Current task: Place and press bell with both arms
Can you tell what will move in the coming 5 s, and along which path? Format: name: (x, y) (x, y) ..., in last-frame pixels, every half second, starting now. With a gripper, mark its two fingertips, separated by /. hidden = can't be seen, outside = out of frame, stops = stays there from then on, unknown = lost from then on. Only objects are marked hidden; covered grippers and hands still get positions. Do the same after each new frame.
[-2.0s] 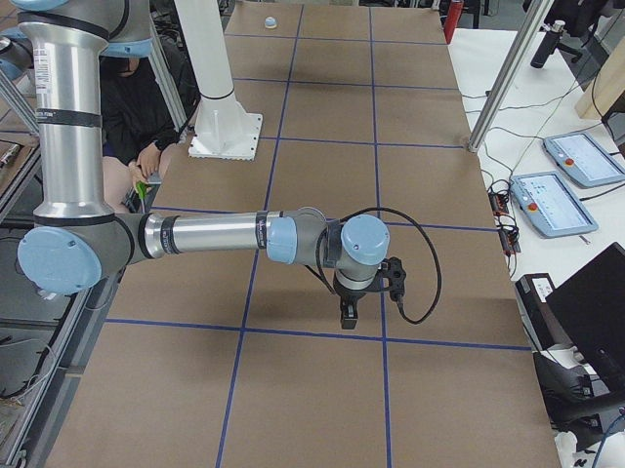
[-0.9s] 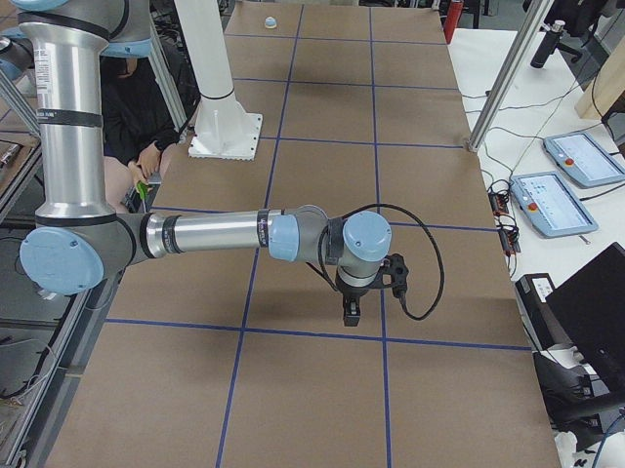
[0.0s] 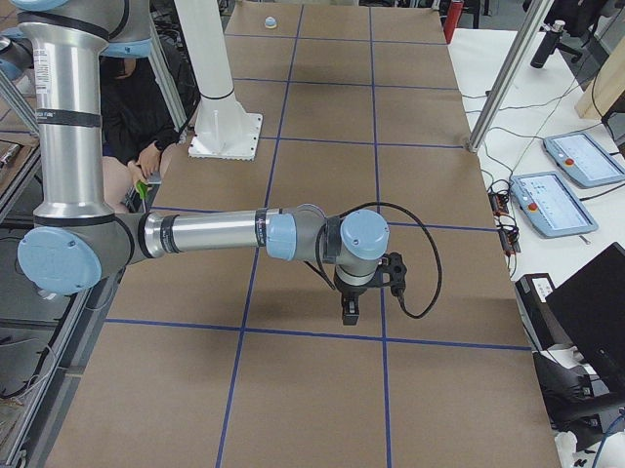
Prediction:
robot's left gripper: outside outside/(325, 2) (296, 4)/(310, 18) (278, 7)/(295, 15) (269, 16)/(286, 22) (268, 19)/(283, 22) stops
robot's right gripper: (345, 282)/(347, 317) (346, 277)/(349, 312) (348, 271)/(351, 306) (348, 268)/(352, 302) (348, 269)/(352, 303) (353, 259)/(358, 293) (361, 246)/(366, 279) (365, 242)/(368, 274) stops

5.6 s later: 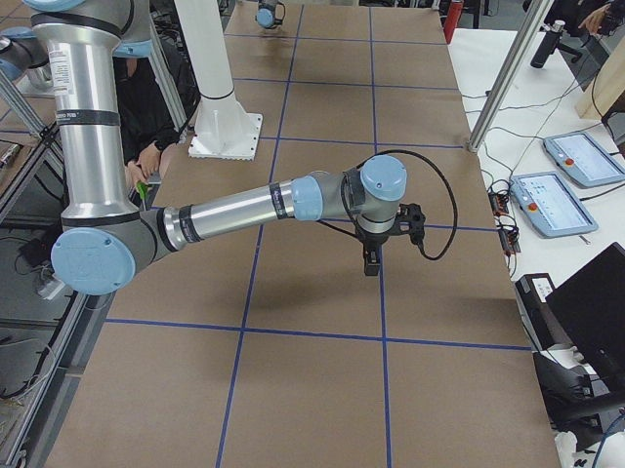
small blue and white bell: (270, 22) hidden hidden hidden hidden hidden (252, 20) (272, 30) (298, 44) (327, 59) (355, 73)
robot's left gripper: (262, 22)/(277, 25) (265, 21)/(275, 23) (264, 12)/(274, 14) (257, 6)/(267, 9) (244, 5)/(255, 10) (242, 9)/(252, 16) (247, 18)/(257, 27) (267, 28)/(275, 37) (303, 44)/(309, 53) (335, 50)/(338, 59) (358, 68)/(358, 77)

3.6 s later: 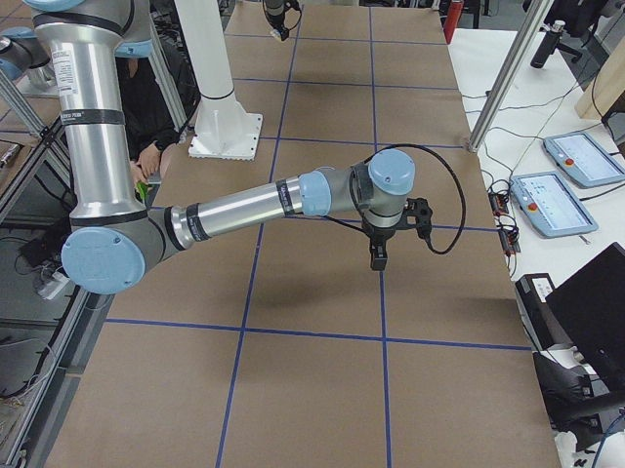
small blue and white bell: (277, 33) (305, 48) (334, 62) (361, 77) (371, 101) (375, 119) (373, 127) (372, 135) (370, 139) stops
robot's left gripper: (275, 32)/(282, 41) (312, 45)/(317, 55) (342, 52)/(344, 62) (362, 74)/(362, 81) (375, 95)/(372, 103) (381, 121)/(378, 130) (378, 132)/(374, 139) (377, 136)/(372, 143) (376, 136)/(372, 144) (374, 136)/(369, 145) (377, 131)/(370, 141)

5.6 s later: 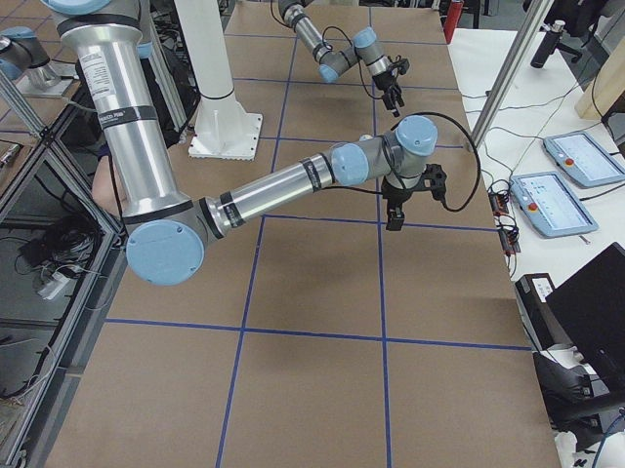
robot's left gripper: (402, 109)/(397, 118) (408, 78)/(405, 88) (402, 42)/(397, 53) (394, 19)/(387, 30) (389, 14)/(382, 25) (387, 13)/(380, 24) stops
robot's right gripper: (386, 201)/(390, 229) (390, 151)/(390, 174) (380, 130)/(379, 140) (377, 126)/(377, 126) (373, 130)/(373, 130) (368, 137)/(368, 137) (369, 139)/(369, 139) (368, 138)/(368, 138) (367, 140)/(367, 140) (368, 137)/(368, 137) (374, 130)/(374, 130)

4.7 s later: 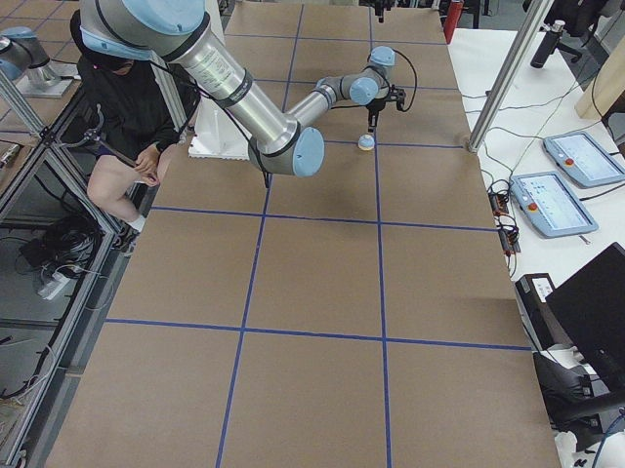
robot's left gripper: (387, 13)/(380, 24) (378, 10)/(371, 21) (362, 1)/(355, 9) outside outside outside stops
robot's right gripper: (370, 132)/(370, 132) (376, 136)/(376, 139) (379, 174)/(382, 193) (365, 234)/(372, 261) (336, 272)/(341, 303) (329, 294)/(331, 328) (327, 300)/(327, 335) (333, 293)/(331, 329) (335, 271)/(331, 306) (332, 271)/(330, 304) (334, 276)/(334, 309)

